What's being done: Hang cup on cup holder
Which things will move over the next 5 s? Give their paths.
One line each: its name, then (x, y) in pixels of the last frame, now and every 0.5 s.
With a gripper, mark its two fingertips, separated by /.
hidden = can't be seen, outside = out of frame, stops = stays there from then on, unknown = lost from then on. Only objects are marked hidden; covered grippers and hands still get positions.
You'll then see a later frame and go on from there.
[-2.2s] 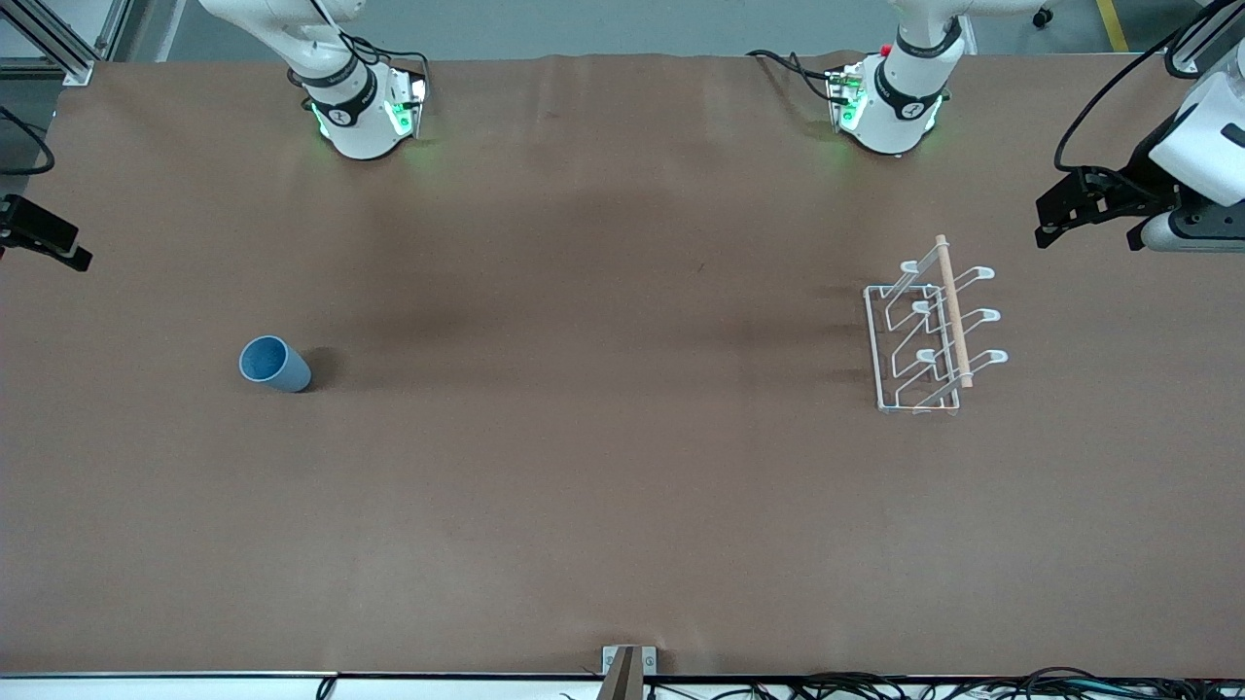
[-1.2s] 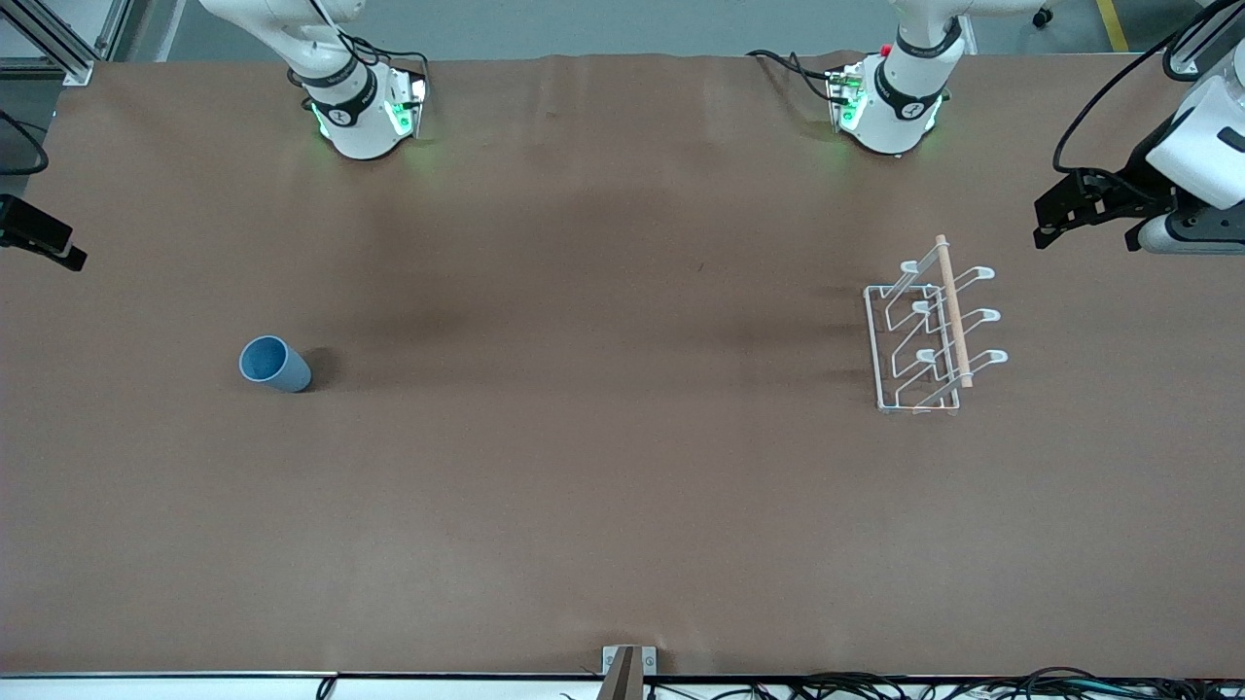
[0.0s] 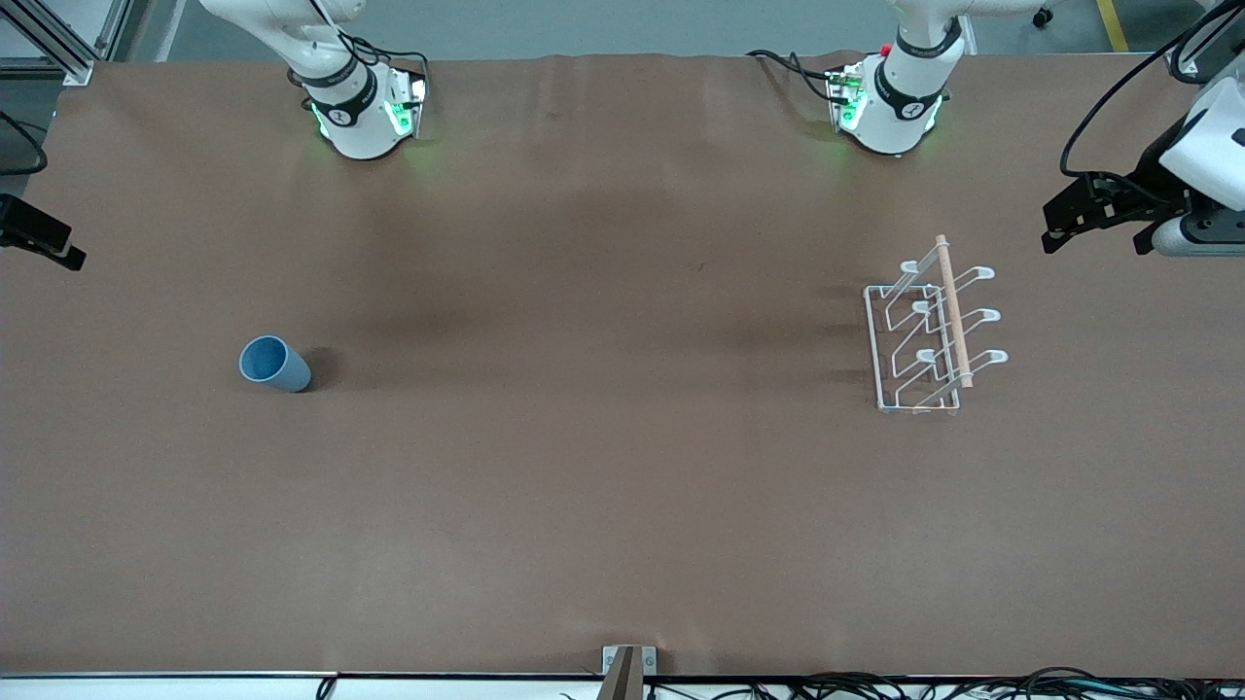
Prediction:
blue cup: (276, 364) (276, 364) (276, 364) (276, 364) (276, 364) (277, 362) (280, 356) (375, 356) (483, 323) (578, 292) (607, 275)
robot's left gripper: (1048, 247)/(1133, 248) (1056, 249)/(1141, 248) (1051, 249)/(1136, 249) (1049, 250)/(1134, 251) (1049, 250)/(1133, 251) (1048, 250)/(1133, 251) (1046, 250)/(1130, 251) (1047, 248)/(1132, 252) (1049, 237)/(1136, 268) (951, 205)/(1006, 268) (784, 167)/(802, 236)
robot's right gripper: outside/(79, 263) (79, 314)/(149, 313) (163, 348)/(222, 343) (200, 364)/(254, 358) (227, 367)/(264, 364) (250, 368)/(252, 367) (255, 359)/(257, 359) (360, 357)/(361, 357) (502, 323)/(503, 323) (566, 290)/(567, 290) (603, 270)/(604, 270)

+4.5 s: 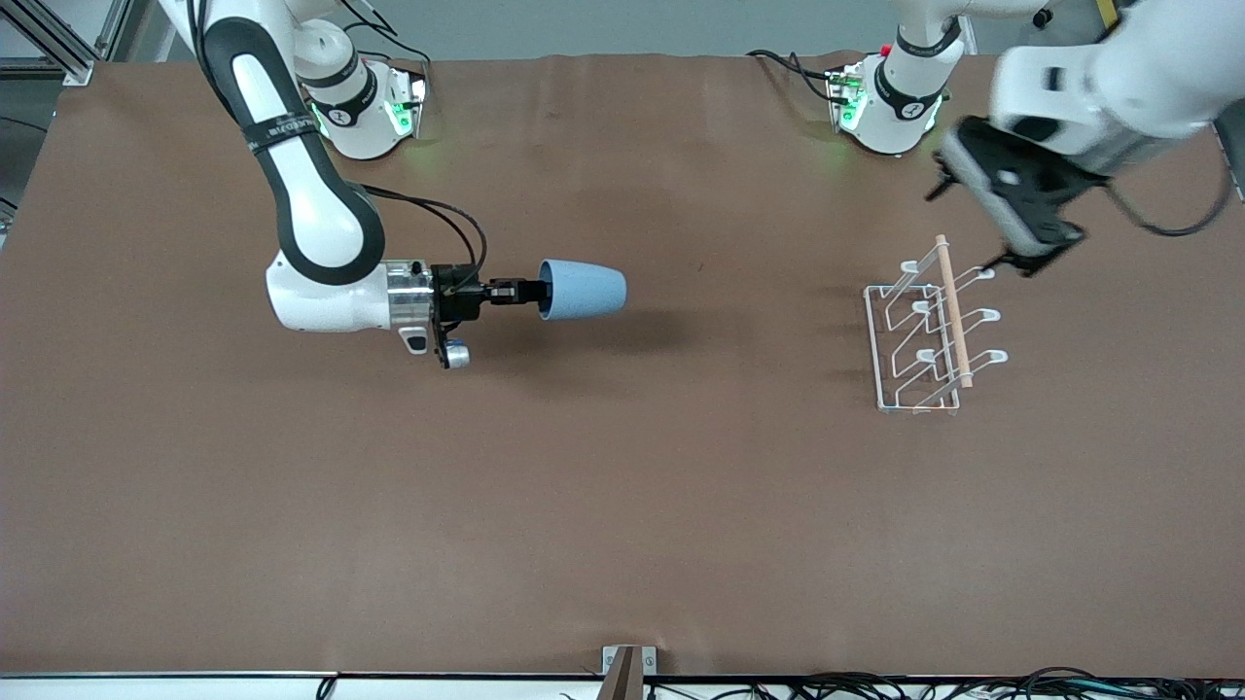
blue cup: (582, 290) (610, 274) (613, 272) (613, 272) (613, 272) (613, 272) (614, 272) (631, 275) (706, 275) (824, 268) (909, 289)
robot's left gripper: (936, 202)/(986, 267) (774, 165)/(790, 234) (701, 202)/(707, 269) (653, 224)/(656, 288) (624, 243)/(628, 305) (608, 248)/(615, 308) (607, 251)/(613, 300) (621, 255)/(626, 304) (700, 248)/(704, 297) (834, 240)/(844, 290) (915, 269)/(924, 318)
robot's right gripper: (570, 288)/(571, 288) (603, 270)/(604, 270) (603, 271)/(604, 271) (602, 270)/(603, 270) (603, 270)/(604, 270) (604, 269)/(605, 269) (603, 269)/(605, 269) (586, 269)/(598, 271) (492, 303)/(514, 300) (312, 341)/(359, 338) (171, 335)/(239, 336)

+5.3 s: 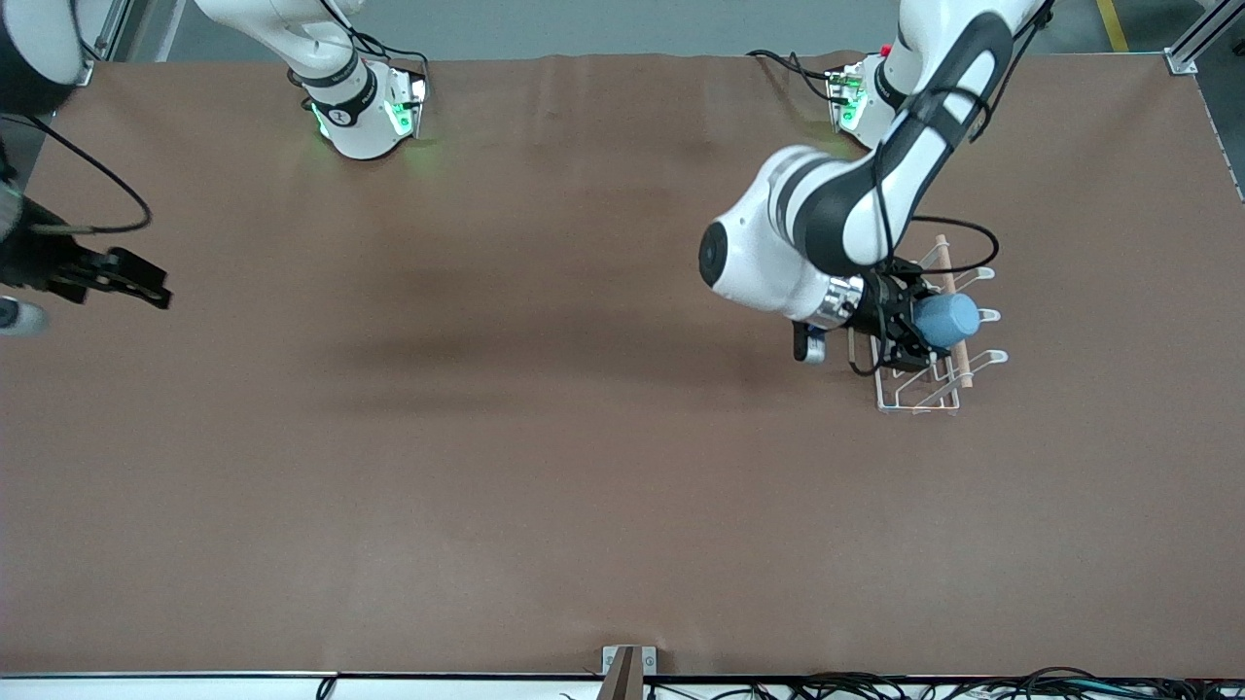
blue cup: (940, 319) (947, 348) (929, 347) (925, 345) (917, 355) (908, 364) stops
robot's left gripper: (942, 304)/(947, 353) (961, 328)/(961, 376) (941, 328)/(942, 373) (941, 323)/(950, 365) (938, 316)/(955, 363) (951, 301)/(981, 350) (963, 305)/(1021, 345) (1002, 306)/(1089, 314) (1065, 255)/(1154, 252) (1079, 225)/(1165, 223) (1101, 242)/(1185, 238)
robot's right gripper: (87, 296)/(165, 301) (17, 254)/(100, 265) outside/(79, 262) outside/(66, 264) outside/(78, 264) outside/(63, 263) outside/(65, 263) outside/(71, 263) stops

